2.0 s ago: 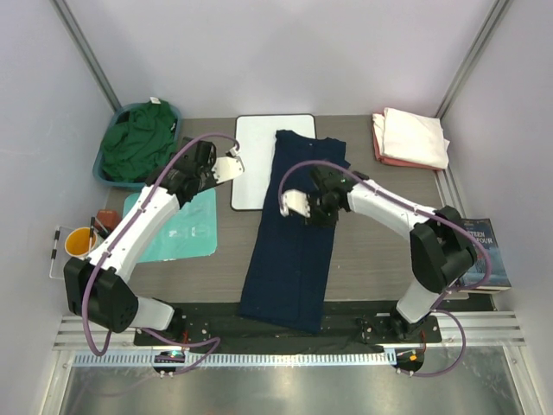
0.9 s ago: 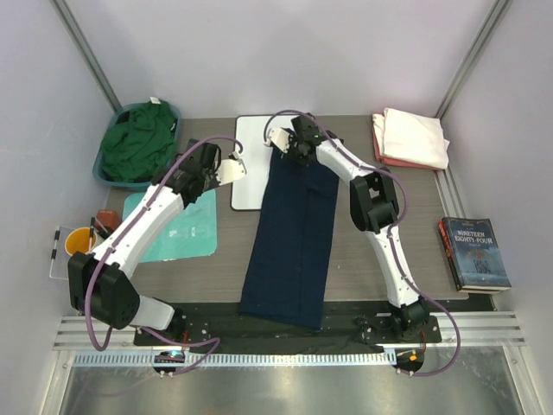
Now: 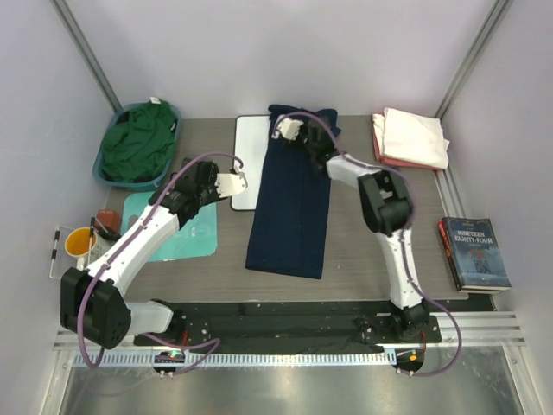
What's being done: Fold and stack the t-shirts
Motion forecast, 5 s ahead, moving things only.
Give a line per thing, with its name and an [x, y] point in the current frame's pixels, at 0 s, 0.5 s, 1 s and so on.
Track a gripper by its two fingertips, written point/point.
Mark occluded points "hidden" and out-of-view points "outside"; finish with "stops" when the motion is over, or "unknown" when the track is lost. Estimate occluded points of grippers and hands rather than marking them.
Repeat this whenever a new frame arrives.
robot's left gripper: [194, 176]/[199, 191] [226, 221]/[223, 234] [253, 249]/[245, 260] [261, 253]/[253, 264] [250, 267]/[242, 279] [259, 255]/[252, 267] [253, 251]/[246, 262] [252, 257]/[247, 265] [245, 273]/[245, 274] [255, 261]/[246, 276] [262, 266]/[256, 274]
robot's right gripper: [299, 135]/[310, 113] [332, 205]/[332, 176] [353, 279]/[337, 255] [323, 277]/[308, 257] [322, 280]/[308, 259] [320, 280]/[307, 258] [319, 279]/[306, 257] [317, 277]/[306, 258] [318, 274]/[318, 273] stops

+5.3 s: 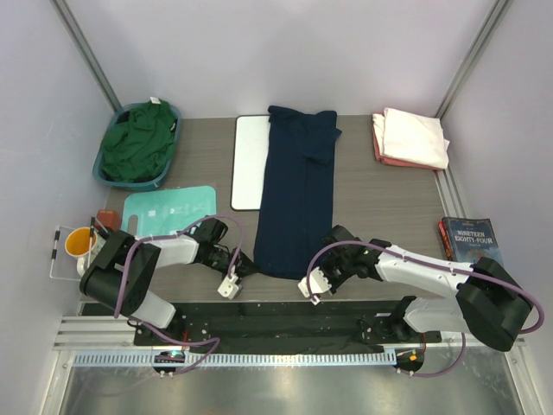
navy t-shirt: [297, 192] [296, 192] [290, 205] [289, 217] [292, 207] [292, 205] stops
robot's left gripper: [259, 271]/[258, 271] [259, 255]/[259, 255] [244, 275]/[244, 275] [242, 279]/[242, 280] [260, 246]/[259, 247] [267, 227]/[267, 227] [268, 197]/[268, 197] [269, 180]/[266, 191] [256, 196]/[253, 206] [250, 249]/[245, 259] [254, 245]/[249, 254]
robot's right gripper: [320, 276]/[320, 275] [313, 266]/[312, 265] [317, 277]/[317, 276] [319, 280]/[319, 280] [315, 260]/[314, 260] [316, 231]/[316, 230] [320, 211]/[320, 211] [319, 199]/[318, 183] [311, 233]/[307, 215] [315, 271]/[310, 254] [316, 270]/[312, 253]

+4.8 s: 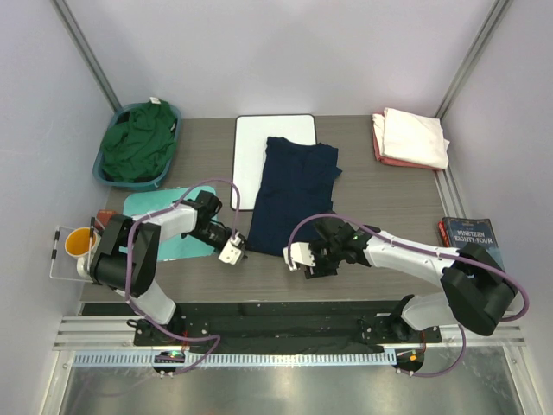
navy t-shirt: [292, 201] [292, 201] [288, 202] [283, 212] [279, 233] [281, 231] [282, 227] [282, 222] [282, 222] [283, 222] [286, 221]
robot's left gripper: [253, 248]/[248, 257] [255, 242]/[251, 250] [253, 248]/[253, 248] [246, 258]/[245, 258] [241, 267]/[241, 267] [255, 211]/[255, 212] [255, 197]/[254, 199] [255, 163]/[256, 181] [270, 167]/[266, 183] [277, 201]/[265, 222] [285, 201]/[273, 221]
robot's right gripper: [316, 271]/[312, 254] [317, 271]/[313, 254] [312, 257]/[312, 257] [306, 254]/[306, 254] [313, 267]/[313, 267] [315, 215]/[315, 215] [310, 196]/[309, 195] [314, 195]/[315, 173] [324, 222]/[336, 215] [312, 216]/[324, 220] [316, 220]/[328, 224]

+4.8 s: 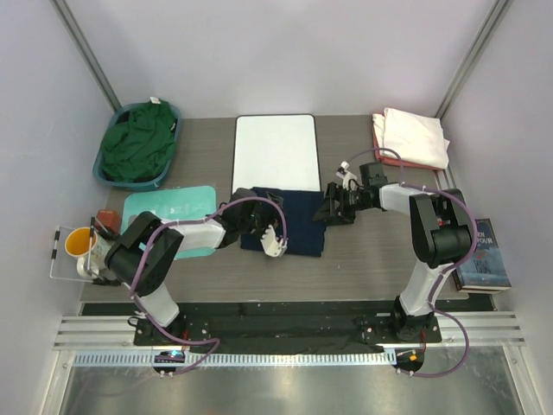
navy t-shirt: [283, 221] [290, 220] [296, 219] [303, 205] [319, 170] [345, 144] [365, 134] [379, 121] [389, 120] [408, 124] [410, 127]
robot's left gripper: [282, 201]/[269, 222] [288, 199]/[276, 220] [297, 197]/[287, 219] [299, 198]/[291, 219] [279, 176]/[274, 199] [258, 189]/[253, 212] [253, 187]/[248, 209] [254, 186]/[248, 209] [254, 188]/[248, 210] stops
robot's right gripper: [314, 219]/[326, 224] [315, 220]/[327, 225] [307, 217]/[318, 222] [313, 214]/[314, 215] [330, 157]/[332, 156] [359, 133]/[362, 131] [371, 127]/[373, 125] [389, 104]/[392, 101] [402, 107]/[405, 105] [426, 110]/[429, 108] [431, 114]/[448, 100]

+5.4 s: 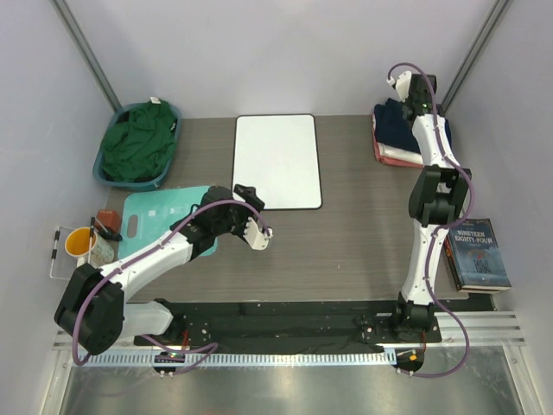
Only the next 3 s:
robot's left gripper: [254, 190]/[247, 213] [252, 190]/[245, 212] [249, 186]/[242, 208] [249, 181]/[242, 204] [249, 177]/[243, 200] [249, 174]/[243, 202] [199, 137]/[225, 161]
robot's right gripper: [426, 116]/[426, 116] [404, 131]/[404, 131] [387, 136]/[387, 136] [395, 121]/[395, 121] [436, 127]/[436, 127] [433, 158]/[436, 157] [411, 125]/[443, 120]

